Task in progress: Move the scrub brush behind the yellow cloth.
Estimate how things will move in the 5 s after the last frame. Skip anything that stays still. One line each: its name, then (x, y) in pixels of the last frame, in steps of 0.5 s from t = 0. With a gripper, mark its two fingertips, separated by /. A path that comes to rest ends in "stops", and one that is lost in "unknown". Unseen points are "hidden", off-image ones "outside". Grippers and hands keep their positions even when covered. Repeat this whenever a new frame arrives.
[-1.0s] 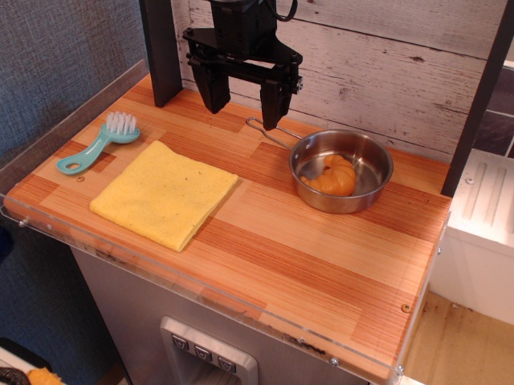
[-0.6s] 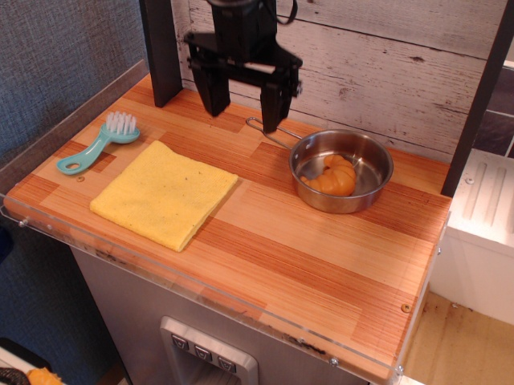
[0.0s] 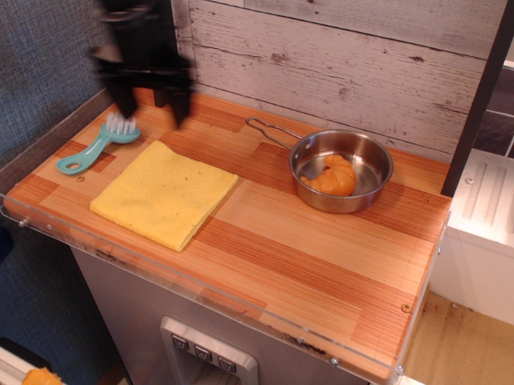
teal scrub brush: (101, 143) (101, 143) (101, 143) (98, 131) (95, 120) (92, 109) (146, 109) (186, 119) (206, 117) (214, 119) (214, 120)
black robot gripper: (128, 117)/(179, 126) (63, 127)/(109, 139) (63, 140)/(104, 153) (65, 134)/(101, 145) (67, 128)/(97, 137) (69, 122)/(93, 129) (125, 124)/(148, 131) (166, 134)/(191, 142) (187, 131)/(211, 138) (185, 130)/(222, 138) (166, 105)/(213, 116)

